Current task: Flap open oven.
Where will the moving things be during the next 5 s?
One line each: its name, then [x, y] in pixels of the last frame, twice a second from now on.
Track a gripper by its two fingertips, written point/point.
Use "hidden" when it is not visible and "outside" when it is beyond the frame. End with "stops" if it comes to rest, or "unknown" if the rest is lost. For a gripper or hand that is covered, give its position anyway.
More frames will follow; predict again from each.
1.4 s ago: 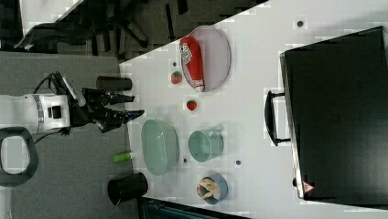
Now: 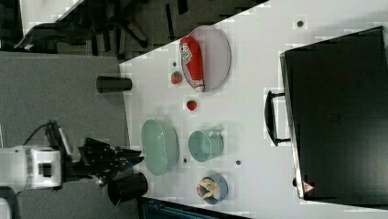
oven door with black handle: [283, 117] [283, 117] [283, 117] [283, 117] [283, 117] [283, 117] [283, 117] [280, 117] [276, 117] stops
robot gripper: [141, 152]/[144, 159] [184, 140]/[188, 145] [221, 130]/[226, 134] [242, 127]/[247, 128] [263, 123]/[267, 122] [280, 120]/[284, 118] [279, 119]/[283, 118] [273, 118]/[276, 118] [265, 117]/[268, 117] [263, 123]/[266, 123] [253, 123]/[256, 123]

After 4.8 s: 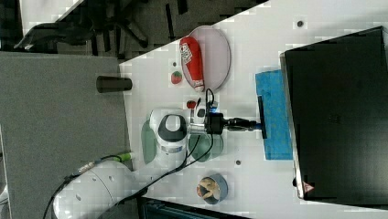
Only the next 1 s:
robot gripper: [263, 126]/[265, 126] [239, 118]/[243, 119] [226, 113]/[229, 114]

